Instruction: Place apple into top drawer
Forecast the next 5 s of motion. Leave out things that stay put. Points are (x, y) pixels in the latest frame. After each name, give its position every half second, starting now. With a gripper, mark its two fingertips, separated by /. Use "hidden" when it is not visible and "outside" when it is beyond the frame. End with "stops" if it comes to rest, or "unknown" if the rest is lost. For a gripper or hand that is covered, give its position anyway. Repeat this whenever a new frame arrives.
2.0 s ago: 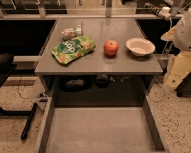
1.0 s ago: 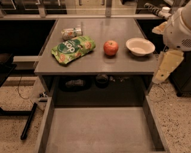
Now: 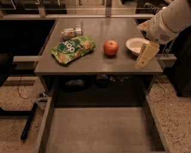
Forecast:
robot gripper: (137, 68)/(137, 27) (136, 66)/(136, 27) (131, 63)/(132, 24) (122, 58)/(125, 24) (115, 57)/(119, 27) (112, 59)/(117, 32) (111, 61)/(117, 35) (110, 59)/(115, 39) (110, 56)/(113, 42) stops

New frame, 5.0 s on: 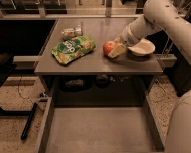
red apple: (110, 48) (114, 51) (117, 53) (121, 59) (125, 72) (128, 84) (127, 94) (120, 100) (115, 106) (111, 109) (110, 111)
robot gripper: (110, 56)/(113, 42) (113, 59)/(116, 43) (116, 62)/(120, 45) (120, 68)/(123, 50) (124, 82)/(128, 63) (127, 94)/(130, 74) (125, 103)/(129, 84) (119, 110)/(122, 92) (113, 115)/(117, 99) (109, 117)/(114, 103) (106, 119)/(112, 104)

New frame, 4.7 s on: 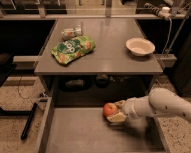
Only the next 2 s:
red apple: (110, 110) (109, 111) (109, 111) (108, 112) (107, 114)
robot gripper: (107, 118)/(113, 104) (106, 119)/(112, 105) (105, 119)/(112, 105) (105, 121)/(113, 104) (104, 126)/(116, 102)

